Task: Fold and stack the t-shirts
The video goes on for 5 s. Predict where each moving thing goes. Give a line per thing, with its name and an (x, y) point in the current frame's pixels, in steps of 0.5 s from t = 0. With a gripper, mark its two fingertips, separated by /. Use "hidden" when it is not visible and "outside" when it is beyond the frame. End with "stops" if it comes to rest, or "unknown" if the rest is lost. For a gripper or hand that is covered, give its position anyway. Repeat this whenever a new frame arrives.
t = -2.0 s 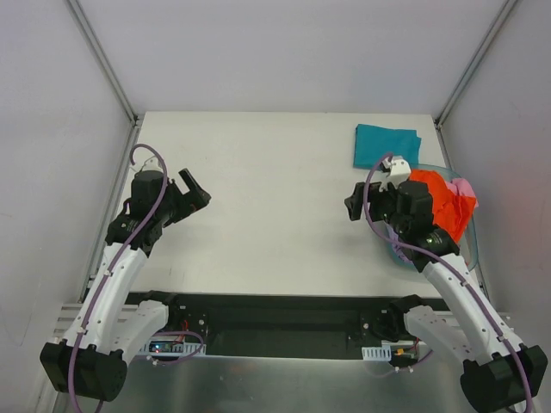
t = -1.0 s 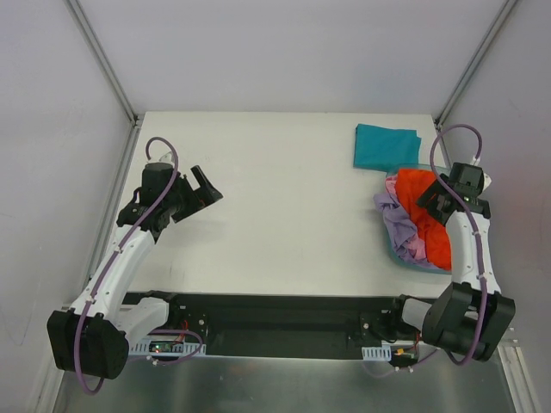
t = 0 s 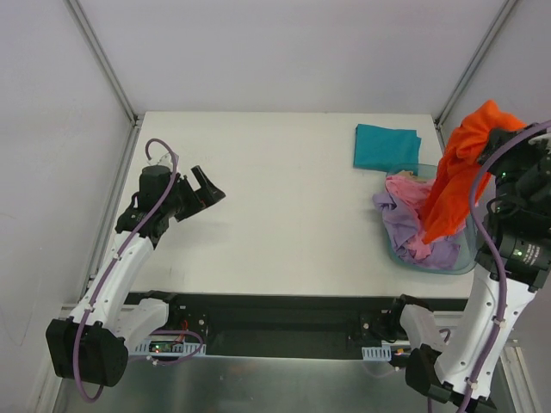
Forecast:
orange t-shirt: (465, 168) (403, 129) (299, 140) (284, 188) (283, 187) (283, 187) (283, 187) (283, 186) (279, 181) (268, 159) (257, 167)
robot's left gripper: (199, 205)/(223, 193) (197, 208)/(221, 195) (196, 214)/(220, 201) (195, 224)/(218, 209) (219, 247)/(244, 236) (240, 238)/(252, 231) (249, 233)/(250, 233) (249, 230)/(250, 230) (234, 194)/(235, 194) (146, 122)/(147, 122) (136, 58)/(137, 58)
robot's right gripper: (497, 130)/(498, 130) (425, 74)/(425, 74) (310, 89)/(311, 89) (288, 135)/(318, 137) (303, 181)/(331, 181) (288, 210)/(314, 211) (277, 219)/(297, 223) (290, 223)/(290, 223) (325, 174)/(325, 174) (402, 109)/(402, 109) (393, 60)/(393, 60)

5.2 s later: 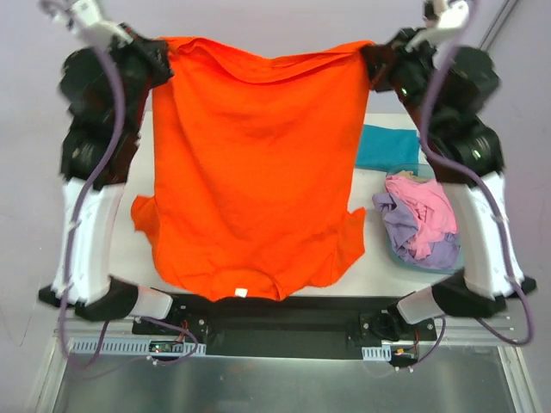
orange t-shirt: (254, 170) (246, 80) (262, 139) (278, 187) (282, 191) (281, 193) (272, 210) (260, 218) (257, 220) (256, 209) (253, 186)
robot's left gripper: (159, 40)/(160, 39) (140, 19)/(141, 19) (194, 206)/(197, 204) (202, 250)/(221, 234) (214, 206)/(236, 190) (234, 201)/(255, 187) (247, 252)/(270, 241) (242, 208)/(267, 198) (202, 220)/(225, 204) (197, 212)/(218, 194) (192, 190)/(213, 173)
robot's right gripper: (366, 46)/(366, 46) (356, 25)/(356, 25) (340, 185)/(341, 185) (346, 232)/(373, 239) (326, 227)/(354, 231) (324, 231)/(351, 238) (306, 192)/(331, 195) (313, 173)/(339, 172) (316, 221)/(343, 220) (316, 213)/(342, 214) (313, 183)/(338, 186)

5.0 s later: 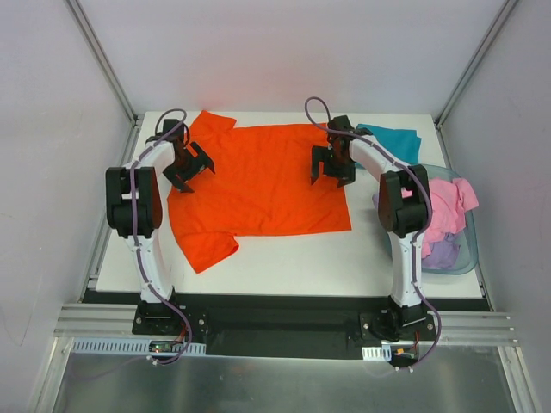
orange t-shirt: (253, 185) (251, 194) (251, 194) (251, 194) (251, 194) (251, 194) (251, 194) (252, 194) (253, 199) (256, 201) (259, 198)
robot's left gripper: (193, 190)/(213, 172) (187, 201)/(209, 184) (174, 222)/(197, 201) (191, 282)/(201, 271) (192, 287)/(197, 281) (195, 281)/(196, 280) (195, 275)/(196, 275) (195, 272)/(195, 272) (194, 275)/(194, 274) (192, 275)/(192, 274) (200, 218)/(201, 218)
robot's right gripper: (313, 183)/(338, 186) (315, 193)/(340, 196) (324, 184)/(350, 188) (323, 217)/(348, 220) (323, 216)/(348, 219) (331, 220)/(358, 225) (343, 238)/(357, 242) (350, 240)/(351, 241) (347, 250)/(347, 250) (348, 272)/(348, 272) (347, 232)/(347, 232)

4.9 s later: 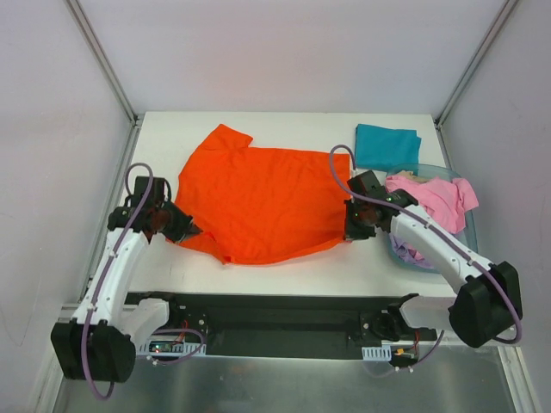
orange t-shirt: (258, 200) (263, 192) (262, 188) (263, 187) (263, 187) (263, 187) (262, 198) (260, 225) stops
robot's left gripper: (200, 230)/(200, 229) (201, 191)/(202, 190) (207, 172)/(208, 172) (211, 168)/(212, 167) (201, 178)/(224, 163) (192, 213)/(215, 196) (185, 235)/(207, 216) (179, 273)/(200, 250) (172, 248)/(193, 223) (169, 186)/(191, 167) (184, 155)/(199, 148)
robot's right gripper: (346, 238)/(346, 238) (347, 217)/(347, 217) (350, 214)/(350, 214) (351, 214)/(355, 215) (330, 209)/(358, 214) (316, 225)/(343, 228) (324, 237)/(351, 241) (329, 260)/(357, 263) (329, 271)/(357, 275) (320, 227)/(349, 229) (320, 219)/(348, 222)

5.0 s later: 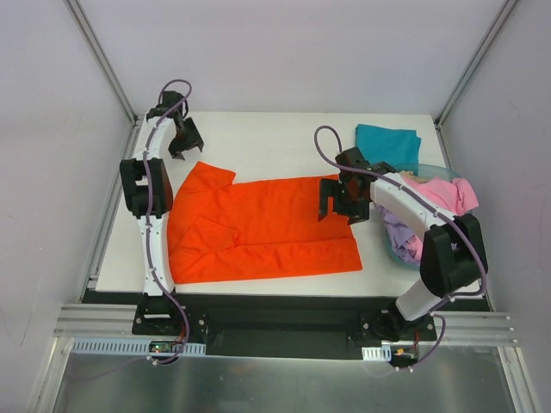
orange t-shirt: (260, 228) (260, 228) (260, 228) (260, 228) (260, 228) (260, 228) (260, 231) (261, 242) (262, 247) stops
robot's left gripper: (185, 157)/(200, 150) (194, 164)/(202, 162) (198, 164)/(198, 164) (199, 161)/(199, 161) (198, 160)/(198, 160) (195, 160)/(196, 159) (198, 179)/(198, 179) (189, 212)/(190, 212) (186, 226)/(186, 226) (185, 250)/(187, 248) (173, 266)/(198, 245)
robot's right gripper: (320, 219)/(348, 222) (321, 218)/(348, 221) (322, 185)/(349, 190) (320, 161)/(344, 164) (333, 175)/(341, 177) (335, 178)/(335, 178) (330, 188)/(330, 188) (341, 207)/(341, 207) (347, 214)/(347, 214) (347, 214)/(347, 214) (337, 222)/(365, 223)

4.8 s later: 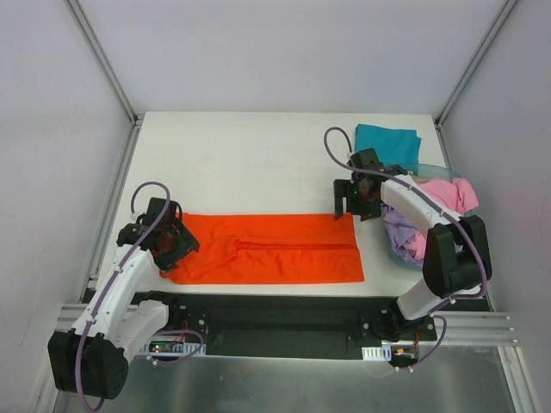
orange t-shirt: (262, 249) (262, 249) (262, 249) (265, 227) (270, 212) stops
robot's left gripper: (177, 265)/(195, 250) (181, 241)/(206, 222) (185, 240)/(208, 223) (210, 182)/(229, 164) (268, 133)/(282, 116) (252, 82)/(272, 69) (229, 199)/(252, 191) (249, 279)/(268, 273) (255, 290)/(263, 288) stops
robot's right gripper: (336, 218)/(361, 219) (321, 218)/(347, 219) (306, 236)/(331, 236) (306, 250)/(331, 250) (285, 277)/(305, 266) (307, 221)/(335, 213) (315, 242)/(343, 236) (318, 258)/(347, 255) (316, 264)/(342, 264) (318, 270)/(340, 270) (325, 273)/(328, 273)

